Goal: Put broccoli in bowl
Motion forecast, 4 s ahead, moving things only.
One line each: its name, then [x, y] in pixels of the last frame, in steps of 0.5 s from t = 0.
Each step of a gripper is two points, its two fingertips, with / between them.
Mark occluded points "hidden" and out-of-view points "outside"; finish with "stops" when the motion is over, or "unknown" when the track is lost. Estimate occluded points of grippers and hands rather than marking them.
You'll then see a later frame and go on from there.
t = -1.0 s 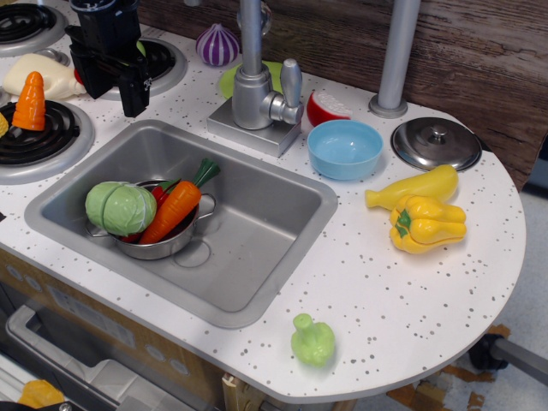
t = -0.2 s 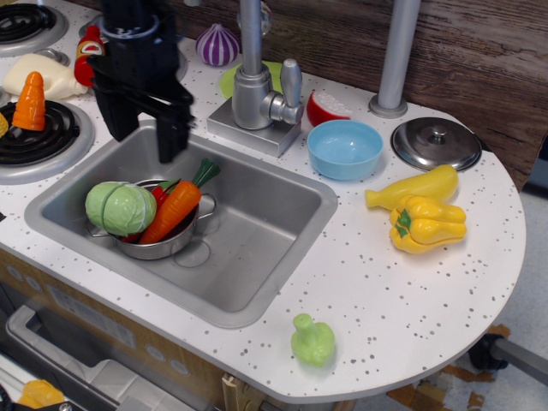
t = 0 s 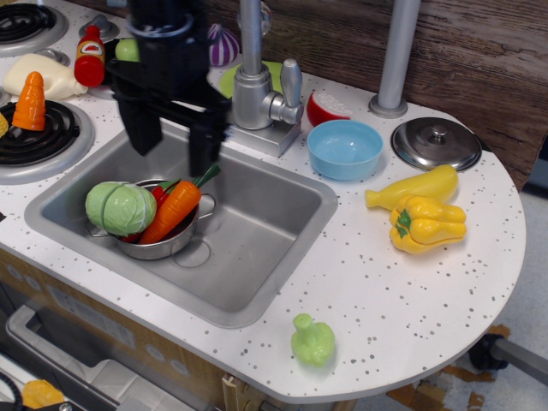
green toy broccoli: [313, 341] [313, 341] [313, 341] [313, 341] [313, 341] [309, 330] [326, 289] [344, 178] [342, 110]
black robot gripper: [144, 153]/[198, 176] [267, 235]/[340, 267] [293, 322]/[366, 356] [282, 328]/[352, 358] [270, 341]/[337, 366] [284, 345]/[332, 361] [297, 305]/[348, 324] [317, 192]/[361, 208] [319, 119]/[351, 140]

